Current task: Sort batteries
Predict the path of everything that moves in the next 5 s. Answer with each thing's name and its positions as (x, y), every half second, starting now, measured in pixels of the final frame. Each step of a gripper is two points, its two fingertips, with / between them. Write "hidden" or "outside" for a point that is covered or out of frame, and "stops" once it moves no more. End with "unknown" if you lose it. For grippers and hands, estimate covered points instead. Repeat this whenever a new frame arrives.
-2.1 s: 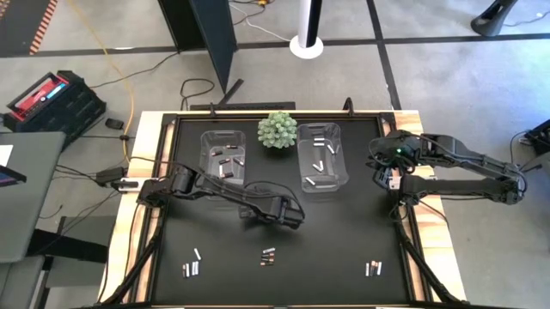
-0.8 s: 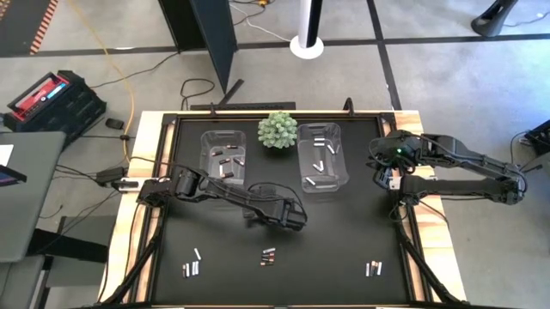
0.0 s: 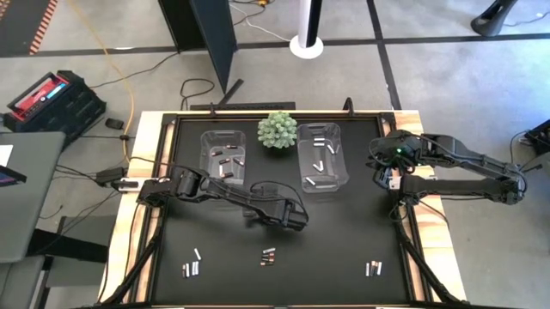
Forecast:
left gripper: (268, 220)/(269, 216) (274, 217)/(275, 213) (291, 184)/(292, 180) (308, 160)/(309, 156) (315, 158)/(315, 155) (315, 162)/(315, 159) (314, 165)/(314, 161) (314, 165)/(314, 159) (314, 148)/(316, 141) (302, 149)/(305, 141) (281, 167)/(285, 159)
right gripper: (383, 184)/(389, 189) (383, 184)/(389, 189) (381, 182)/(387, 187) (378, 176)/(384, 182) (375, 171)/(381, 176) (372, 168)/(378, 173) (370, 167)/(376, 172) (370, 166)/(376, 171) (368, 165)/(374, 170) (359, 169)/(365, 174) (352, 175)/(358, 181)

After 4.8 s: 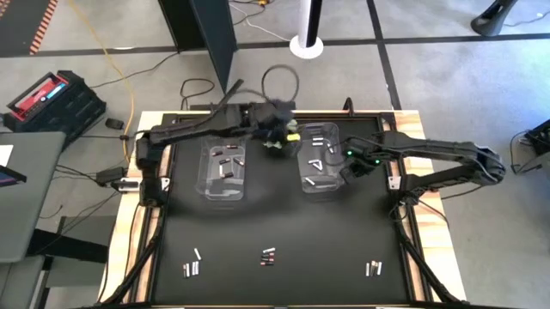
left gripper: (292, 152)/(297, 144) (264, 190)/(267, 182) (241, 218)/(245, 211) (222, 219)/(227, 213) (209, 219)/(215, 214) (204, 222)/(210, 217) stops
right gripper: (352, 172)/(358, 178) (351, 180)/(358, 186) (362, 187)/(367, 195) (358, 213)/(364, 219) (355, 244)/(363, 249) (357, 260)/(366, 264) (359, 263)/(369, 266) (361, 266)/(370, 268) stops

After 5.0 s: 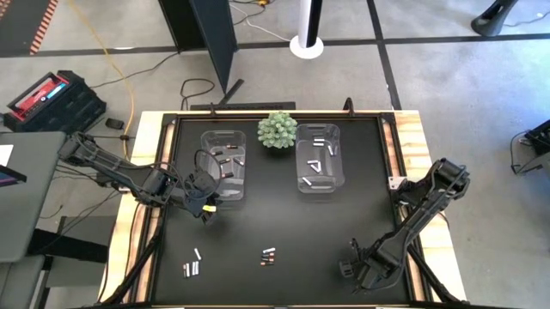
white battery: hidden hidden hidden hidden hidden hidden (300, 199) (299, 208) (298, 213) stops
right gripper: (363, 269)/(371, 270) (364, 269)/(371, 270) (364, 269)/(370, 270) (362, 267)/(367, 267) (352, 250)/(357, 251) (340, 221)/(343, 223) (329, 184)/(332, 186) (332, 171)/(334, 173) (331, 180)/(334, 183) (324, 216)/(327, 219) (325, 234)/(330, 239)

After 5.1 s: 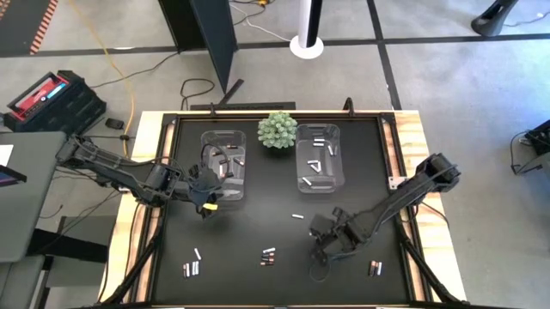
right gripper: (326, 237)/(331, 243) (321, 228)/(320, 236) (313, 219)/(309, 228) (306, 212)/(303, 222) (303, 211)/(302, 220) (301, 213)/(300, 220) (298, 215)/(298, 220) (305, 198)/(305, 201) (315, 171)/(317, 173) (320, 159)/(323, 161) (320, 156)/(325, 158)

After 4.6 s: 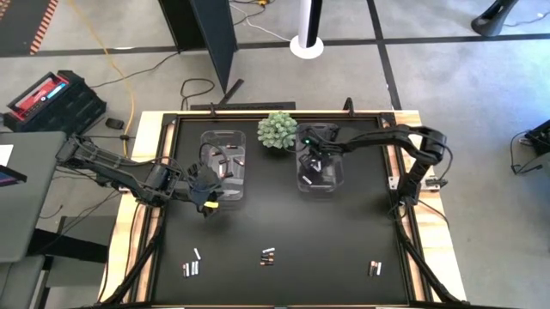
right gripper: (321, 156)/(324, 158) (320, 156)/(326, 158) (321, 154)/(327, 157) (340, 160)/(345, 167) (357, 223)/(364, 229) (361, 244)/(369, 248) (365, 265)/(374, 268) (369, 268)/(377, 270) stops

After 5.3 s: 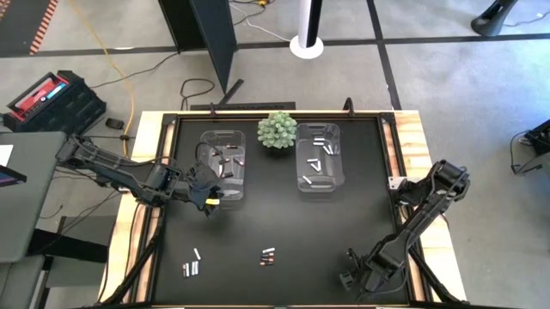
black and copper battery: hidden hidden hidden hidden hidden (336, 237) (338, 236) (342, 233) (333, 226) (323, 218) (315, 212)
right gripper: (370, 269)/(374, 270) (355, 260)/(359, 262) (339, 241)/(343, 242) (334, 235)/(339, 236) (333, 234)/(340, 235) (347, 243)/(355, 247) (351, 246)/(360, 248) (343, 240)/(353, 237) (337, 240)/(347, 238) (332, 240)/(340, 239) (327, 239)/(335, 240)

